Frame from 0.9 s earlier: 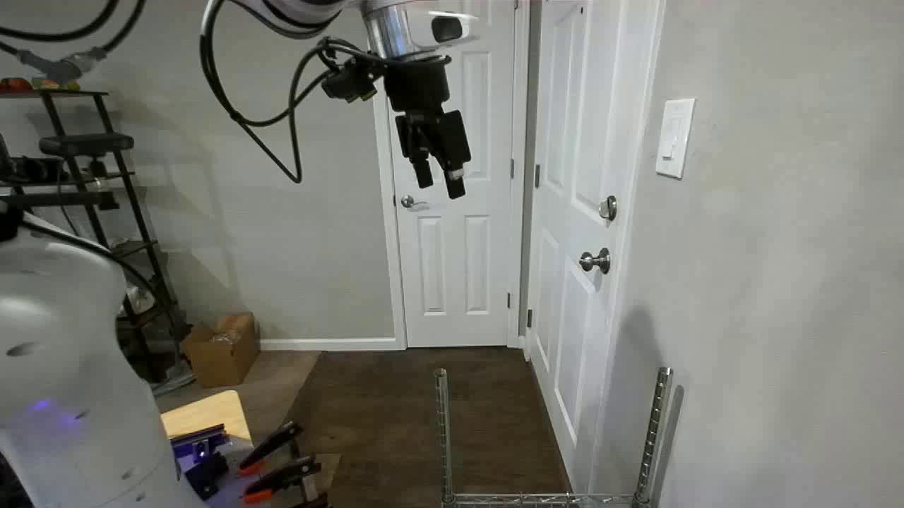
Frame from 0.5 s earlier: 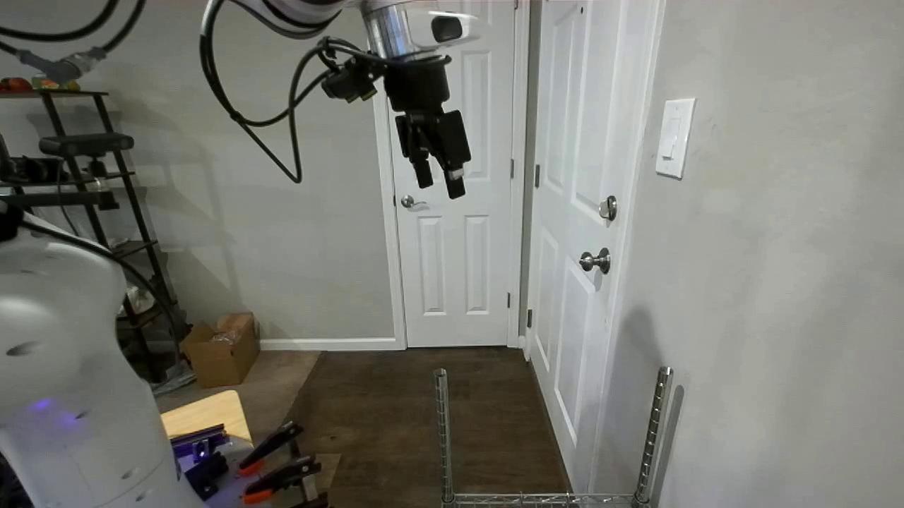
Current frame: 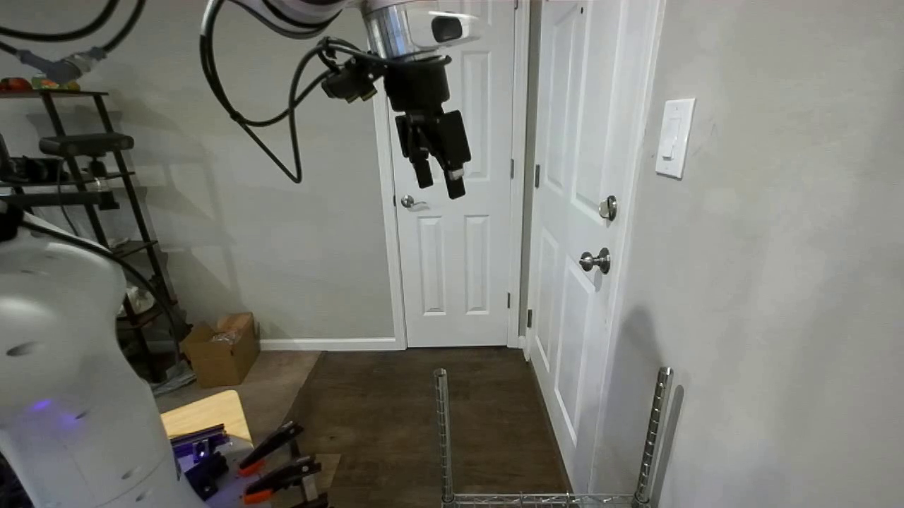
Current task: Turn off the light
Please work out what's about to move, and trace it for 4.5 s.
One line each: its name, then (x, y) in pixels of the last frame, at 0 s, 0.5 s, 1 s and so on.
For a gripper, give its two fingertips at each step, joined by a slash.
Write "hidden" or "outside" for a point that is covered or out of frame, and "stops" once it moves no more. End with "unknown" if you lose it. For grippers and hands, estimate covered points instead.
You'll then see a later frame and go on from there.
black robot gripper: (427, 186)/(458, 198) (491, 206)/(514, 218) (555, 226)/(571, 238) (591, 224)/(602, 233) (610, 206)/(616, 212) (631, 183)/(637, 186) (639, 167)/(644, 170) (646, 160)/(652, 163) (654, 155)/(660, 157) (662, 149)/(668, 152)

